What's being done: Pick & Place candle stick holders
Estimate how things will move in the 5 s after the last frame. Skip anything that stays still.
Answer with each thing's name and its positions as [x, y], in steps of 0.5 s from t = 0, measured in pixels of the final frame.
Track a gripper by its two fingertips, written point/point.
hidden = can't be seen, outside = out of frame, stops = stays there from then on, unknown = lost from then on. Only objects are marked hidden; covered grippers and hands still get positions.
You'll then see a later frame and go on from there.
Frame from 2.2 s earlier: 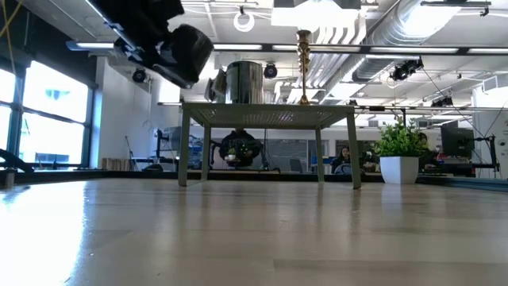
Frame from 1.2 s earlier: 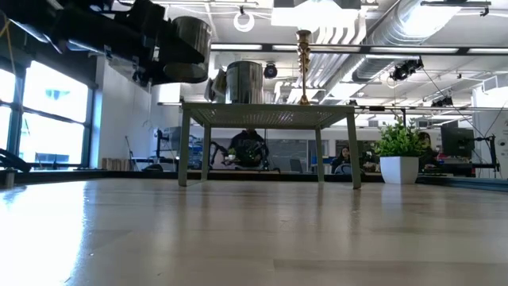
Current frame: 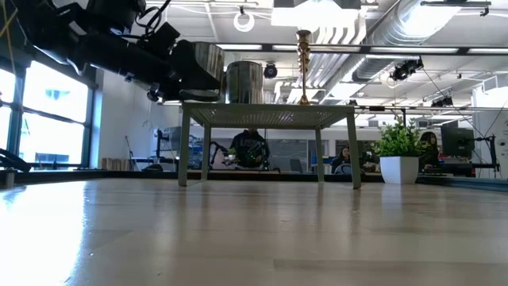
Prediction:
shiny steel mug: [201, 71] [200, 73] [206, 79] [214, 80] [216, 79] [221, 80] [221, 81] stops
shiny steel mug: [244, 83] [244, 83] [245, 83] [256, 84] stops
robot's left gripper: [204, 94]/[220, 85] [201, 94]/[218, 86] [207, 105]/[225, 96] [217, 105]/[236, 96] [219, 95]/[237, 87] [226, 81]/[245, 71] [225, 76]/[244, 69] [227, 61]/[246, 59] [229, 53]/[247, 59] [227, 50]/[244, 65] [225, 23]/[245, 31]

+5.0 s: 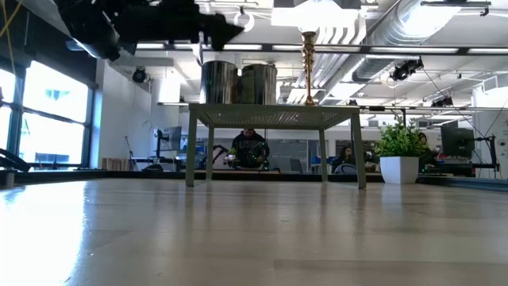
robot's left gripper: [225, 23]/[245, 31] outside outside outside/[170, 6] [149, 0]/[169, 22] outside outside outside outside outside outside

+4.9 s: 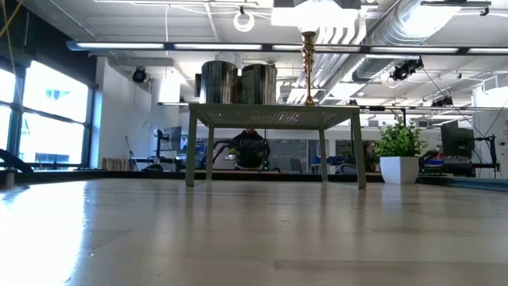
robot's left gripper: outside outside outside outside [87, 12]/[87, 12] [105, 12]/[105, 12] [107, 41]/[106, 41] [94, 33]/[94, 33] [102, 36]/[102, 36] [106, 60]/[106, 60] [108, 60]/[108, 60]
robot's right gripper: outside outside outside outside outside outside outside [428, 30]/[427, 30] [424, 49]/[424, 49] [426, 51]/[426, 51] [419, 55]/[419, 55]

